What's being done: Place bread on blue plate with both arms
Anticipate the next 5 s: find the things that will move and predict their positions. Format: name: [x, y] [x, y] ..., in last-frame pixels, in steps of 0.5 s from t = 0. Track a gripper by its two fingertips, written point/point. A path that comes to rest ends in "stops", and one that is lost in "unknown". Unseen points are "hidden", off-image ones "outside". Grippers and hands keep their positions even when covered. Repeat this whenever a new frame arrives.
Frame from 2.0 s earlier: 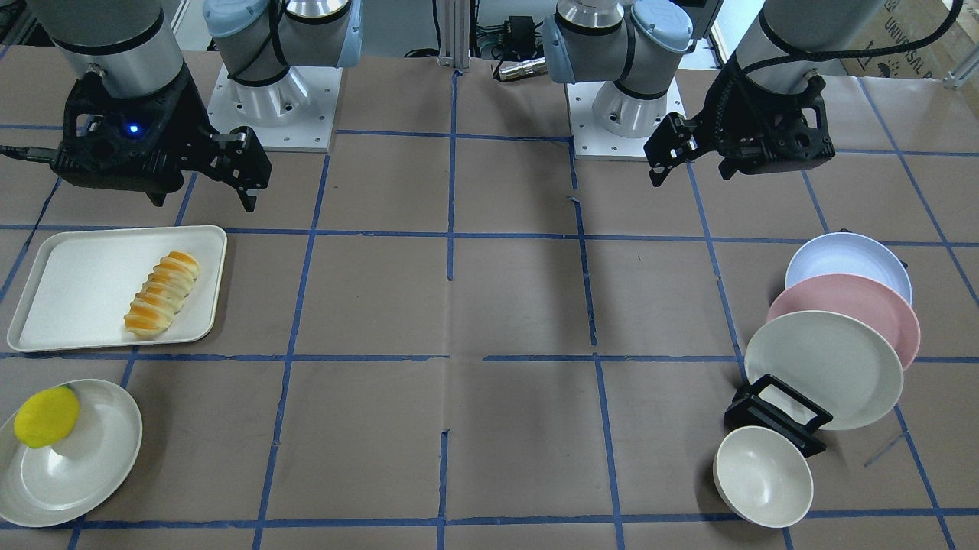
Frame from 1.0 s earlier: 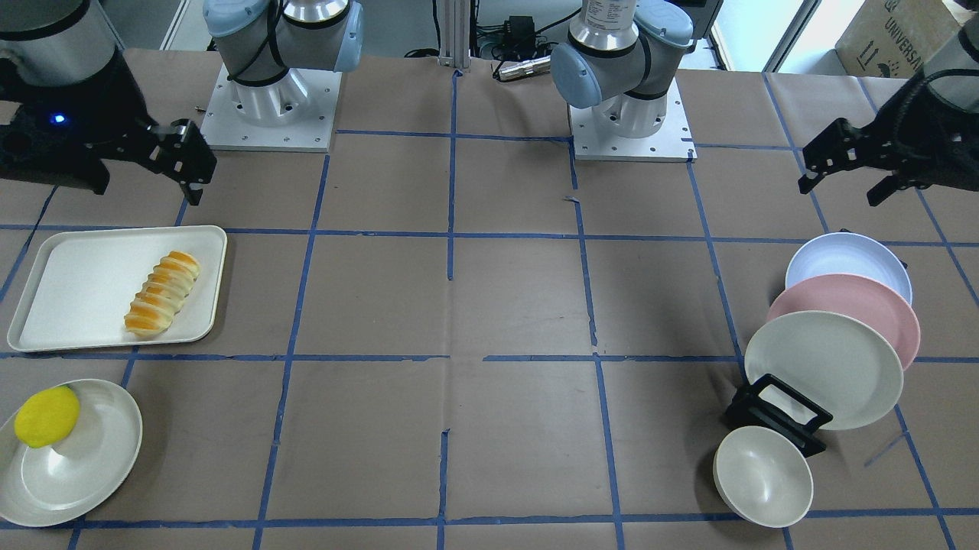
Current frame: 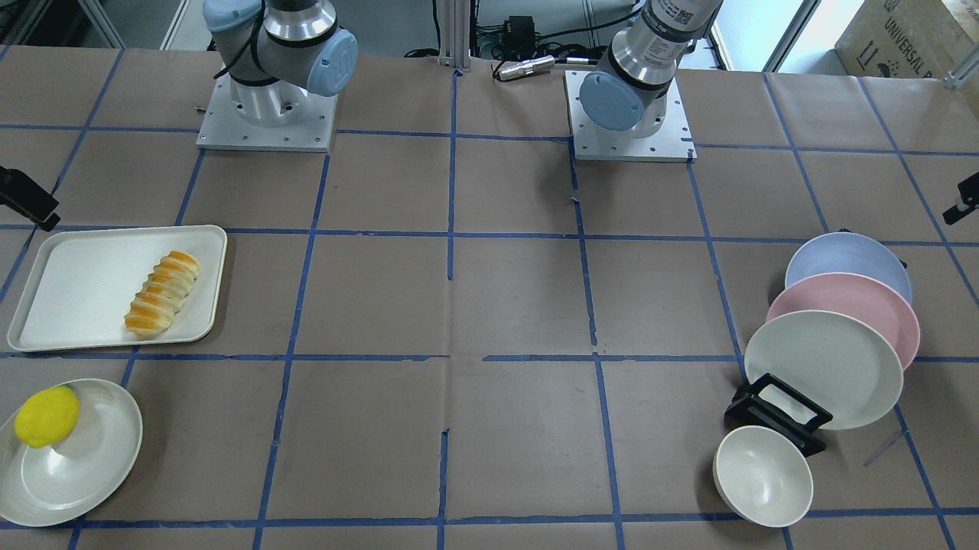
striped bread roll: [162, 293] [162, 293] [162, 293] [162, 293] [162, 293] [162, 293] [162, 293] [162, 293] [162, 294] [152, 299] [129, 302]
blue plate: [847, 283] [847, 283] [847, 283] [847, 283] [847, 283] [851, 278] [857, 271] [863, 264] [872, 215] [844, 185] [742, 198]
robot's left gripper: outside/[946, 221] [960, 312]/[920, 292] [924, 350]/[888, 328] [913, 350]/[878, 329] [908, 341]/[874, 321] [905, 332]/[879, 317] [898, 322]/[892, 319] [914, 298]/[911, 297] [928, 245]/[926, 244] [916, 194]/[914, 193] [818, 217]/[816, 216]
robot's right gripper: [51, 226]/outside [68, 222]/[9, 193] [102, 238]/[53, 205] [136, 274]/[92, 245] [158, 295]/[116, 271] [168, 310]/[126, 287] [178, 312]/[137, 289] [187, 305]/[145, 283] [182, 306]/[142, 287] [164, 306]/[154, 301] [128, 313]/[122, 310]

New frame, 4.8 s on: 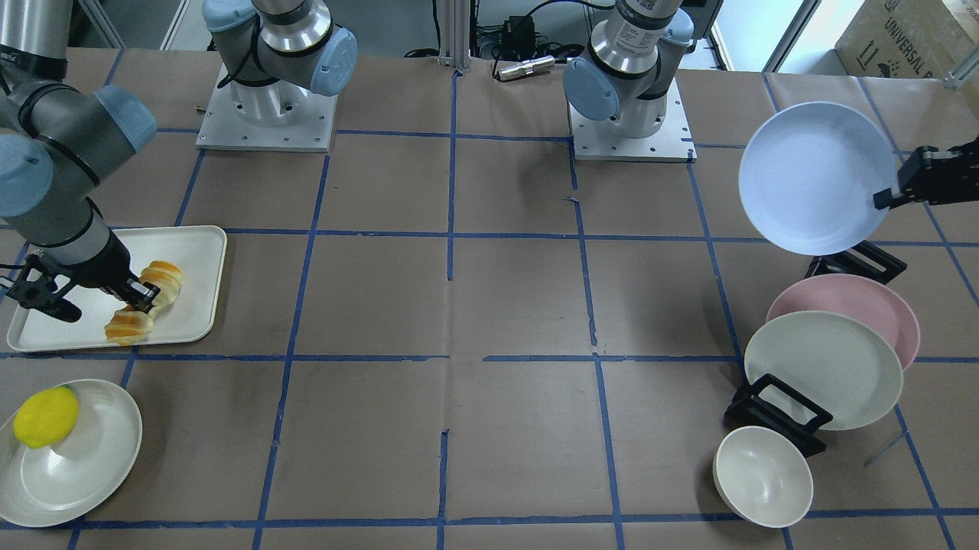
striped bread roll: [144, 302] [113, 302] [157, 301] [229, 312] [307, 328] [341, 333] [386, 333] [411, 330] [435, 327] [448, 324] [454, 321]
blue plate: [818, 179] [657, 220] [507, 261] [453, 281] [441, 293] [454, 322] stops
robot's left gripper: [877, 204]/[875, 203] [731, 236]/[729, 235] [574, 276]/[571, 276] [506, 294]/[503, 294] [503, 304]/[500, 303] [533, 315]/[496, 305] [605, 306]/[550, 296] [692, 235]/[622, 229] [698, 202]/[627, 196] [696, 199]/[627, 194] [688, 184]/[621, 186]
robot's right gripper: [148, 309]/[143, 306] [114, 312]/[109, 310] [152, 303]/[144, 302] [254, 313]/[246, 314] [315, 326]/[307, 328] [340, 331]/[333, 333] [393, 329]/[386, 331] [445, 339]/[439, 341] [452, 331]/[446, 333] [446, 317]/[440, 319] [459, 312]/[425, 321]

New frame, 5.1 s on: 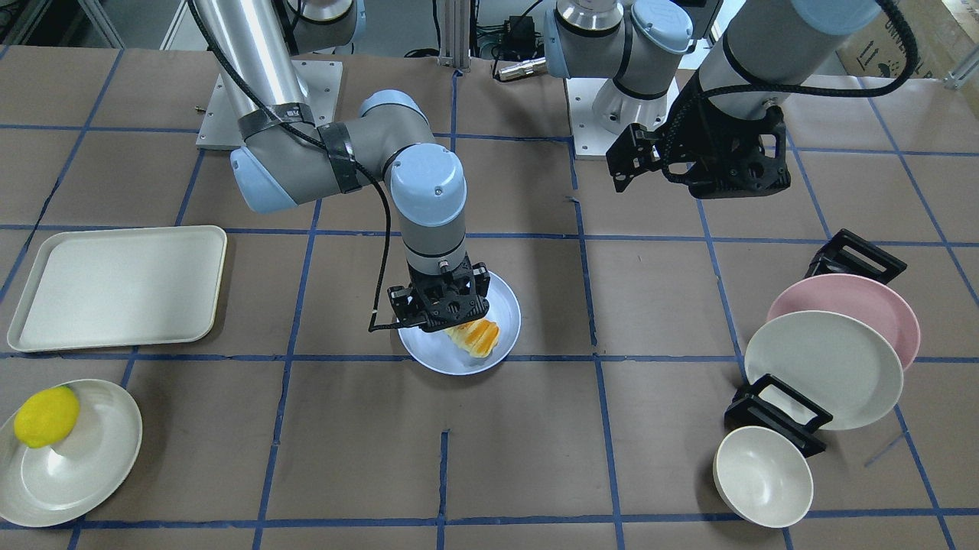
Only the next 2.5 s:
robot's right gripper: [460, 311]/[424, 321] [443, 297]/[383, 309] [359, 309]/[280, 311] [259, 263]/[170, 257] [253, 204]/[168, 201] [267, 197]/[185, 197]

